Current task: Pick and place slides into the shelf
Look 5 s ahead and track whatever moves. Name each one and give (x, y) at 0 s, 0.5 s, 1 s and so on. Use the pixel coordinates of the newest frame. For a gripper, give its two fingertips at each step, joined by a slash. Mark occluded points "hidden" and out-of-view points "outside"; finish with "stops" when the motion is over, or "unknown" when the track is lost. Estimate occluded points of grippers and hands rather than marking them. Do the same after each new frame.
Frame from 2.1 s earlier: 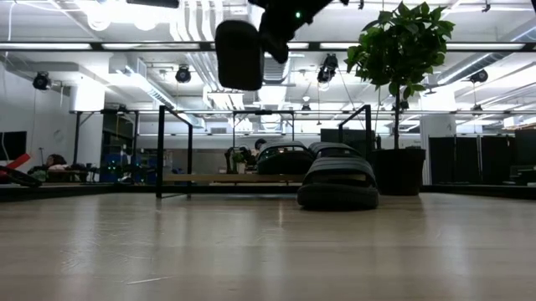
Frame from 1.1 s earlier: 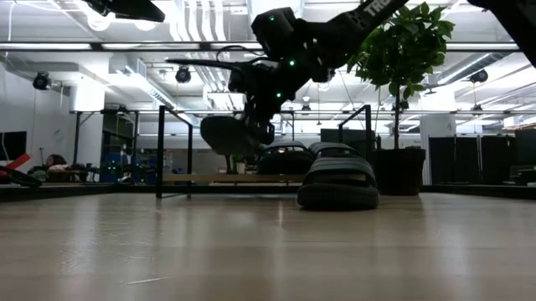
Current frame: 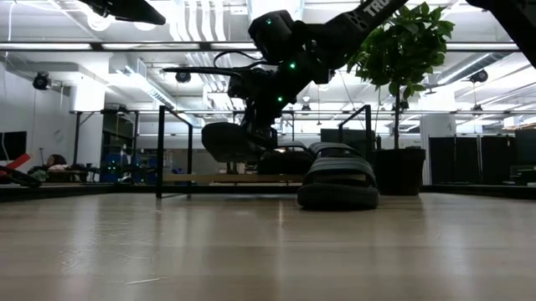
black slide sandal: (234, 142) (231, 133) (231, 139) (233, 147) (235, 152) (236, 156) stops
robot's left gripper: (160, 17)/(162, 16) (160, 17)/(162, 16) (160, 20)/(162, 19) (157, 26)/(159, 26) (155, 24)/(157, 23) (155, 24)/(157, 23) (151, 25)/(153, 24) (141, 19)/(142, 17) (133, 19)/(135, 16) stops
robot's right gripper: (240, 131)/(240, 131) (234, 117)/(234, 117) (240, 124)/(240, 124) (242, 136)/(242, 136) (242, 137)/(242, 131) (248, 132)/(249, 124) (232, 117)/(232, 111) (224, 132)/(224, 126) (236, 144)/(234, 137) (241, 148)/(239, 143) (231, 139)/(231, 139)

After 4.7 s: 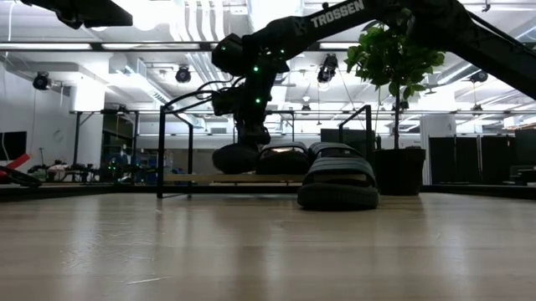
robot's left gripper: (133, 21)/(134, 19) (133, 21)/(133, 18) (133, 21)/(133, 19) (132, 21)/(133, 18) (132, 21)/(133, 18) (132, 21)/(133, 18) (132, 21)/(133, 18) (138, 19)/(136, 15) (187, 24)/(183, 24) (259, 37)/(259, 44) (269, 55)/(271, 66)
robot's right gripper: (240, 147)/(240, 146) (234, 140)/(234, 140) (244, 150)/(244, 150) (241, 146)/(241, 146) (246, 143)/(246, 140) (247, 143)/(247, 135) (241, 103)/(243, 99) (287, 57)/(287, 55) (328, 39)/(331, 38) (346, 38)/(350, 36) (349, 51)/(350, 50)

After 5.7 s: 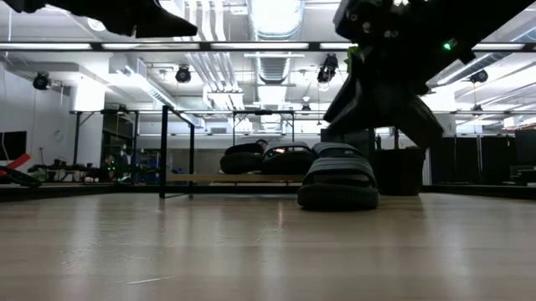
black slide sandal: (338, 185) (338, 185) (337, 184) (337, 182) (352, 118) (308, 35) hidden hidden hidden hidden hidden
robot's left gripper: (195, 25)/(196, 26) (182, 32)/(182, 32) (181, 32)/(180, 33) (181, 35)/(179, 36) (179, 28)/(177, 29) outside outside outside outside outside outside
robot's right gripper: (326, 133)/(325, 121) (335, 173)/(330, 147) (333, 180)/(330, 159) (329, 173)/(329, 168) (339, 118)/(339, 118) outside outside outside outside outside outside

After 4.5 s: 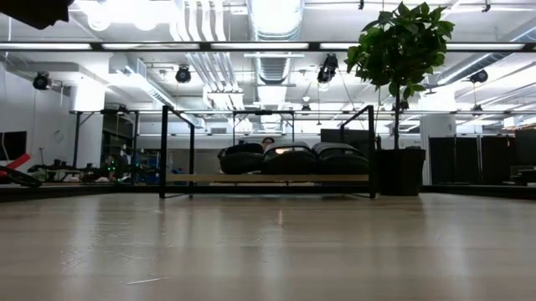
black slide sandal: hidden hidden hidden hidden (227, 11) (215, 38) (221, 70) (222, 89) (238, 96) (265, 86) (289, 73)
robot's left gripper: outside outside outside outside outside (201, 27)/(203, 29) (213, 62)/(215, 64) (217, 90)/(219, 93) (221, 96)/(222, 99) (256, 87)/(255, 90) (271, 67)/(270, 71)
robot's right gripper: outside outside outside outside outside outside outside outside outside outside (322, 5)/(326, 5)

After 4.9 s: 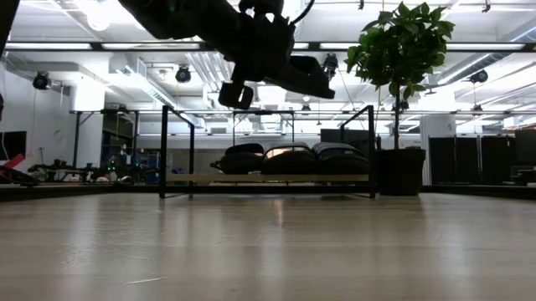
black slide sandal: (289, 74) (290, 69) (292, 71) (301, 66) (305, 57) (308, 52) (309, 50) (310, 48) (311, 46) (312, 37) (271, 48)
robot's left gripper: (271, 68)/(270, 71) (272, 63)/(272, 66) (271, 66)/(270, 69) (279, 61)/(278, 64) (283, 50)/(282, 53) (283, 39)/(282, 43) (294, 45)/(293, 48) (293, 36)/(292, 40) (294, 23)/(293, 36) (243, 24)/(247, 40) outside
robot's right gripper: outside (304, 28)/(309, 28) (309, 42)/(311, 40) (317, 46)/(317, 43) (327, 46)/(327, 44) (328, 43)/(329, 40) (329, 44)/(330, 41) (333, 45)/(332, 45) (328, 41)/(328, 41) (313, 34)/(313, 34) (271, 39)/(271, 39)

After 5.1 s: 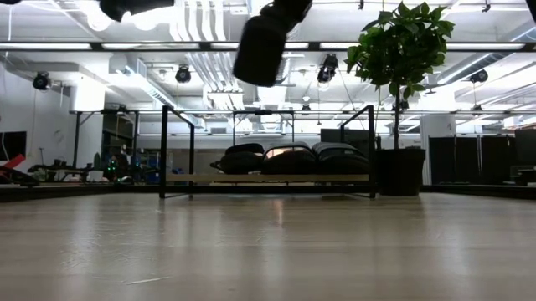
black slide sandal: (260, 51) (218, 93) (205, 121) (204, 132) (196, 133) (199, 140) (200, 154) (202, 158) stops
robot's left gripper: outside (149, 6)/outside (137, 5)/outside (136, 5)/outside (137, 6)/outside (137, 6)/outside (139, 7)/outside (139, 6)/outside (139, 6)/outside outside outside
robot's right gripper: (265, 44)/(265, 44) (231, 81)/(231, 81) (216, 106)/(216, 106) (218, 119)/(218, 119) (210, 120)/(210, 120) (214, 126)/(214, 126) (213, 138)/(213, 138) (210, 140)/(213, 136) (205, 127)/(210, 120) (194, 11)/(196, 13) outside

